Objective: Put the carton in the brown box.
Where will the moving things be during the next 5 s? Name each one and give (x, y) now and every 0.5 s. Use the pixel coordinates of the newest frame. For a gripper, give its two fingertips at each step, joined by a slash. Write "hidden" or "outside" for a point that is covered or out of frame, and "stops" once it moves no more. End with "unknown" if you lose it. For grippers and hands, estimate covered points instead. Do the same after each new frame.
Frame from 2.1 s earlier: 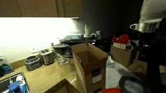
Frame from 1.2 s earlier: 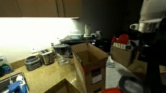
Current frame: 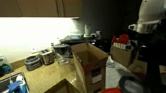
robot gripper: (141, 58)/(139, 55) (132, 59)/(131, 56) (123, 58)/(123, 55) (119, 58)/(118, 55) (117, 59)/(115, 57) (116, 61)/(113, 58) (116, 62)/(112, 59) (115, 61)/(111, 59) (116, 64)/(112, 61) (117, 65)/(111, 62) (117, 66)/(111, 63)

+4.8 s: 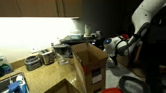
white and blue carton: (110, 62) (110, 62) (110, 62) (110, 62) (110, 62) (110, 62) (110, 62) (110, 62) (109, 61) (109, 59) (109, 55)
robot gripper: (117, 65)/(111, 62) (117, 67)/(111, 63) (115, 67)/(110, 64) (115, 68)/(110, 64) (115, 68)/(110, 65) (115, 68)/(110, 65) (114, 68)/(110, 65) (113, 67)/(110, 65) (113, 67)/(110, 64) (113, 65)/(110, 63) (113, 62)/(110, 60)

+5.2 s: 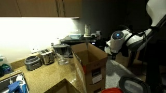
white and blue carton: (108, 53) (108, 49) (106, 46) (103, 42) (99, 36) (96, 33) (91, 32) (88, 36) (88, 43) hidden hidden
robot gripper: (114, 60)/(110, 58) (114, 55)/(111, 54) (111, 53)/(108, 51) (108, 49)/(105, 48) (103, 42)/(101, 41) (100, 40)/(98, 39) (97, 40)/(95, 38) (94, 43)/(93, 41) (94, 49)/(92, 46) (95, 48)/(93, 45) (97, 47)/(96, 43)

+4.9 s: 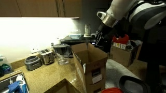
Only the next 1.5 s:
robot gripper: (96, 47)/(95, 43) (103, 49)/(102, 46) (110, 52)/(109, 48) (115, 53)/(113, 50)

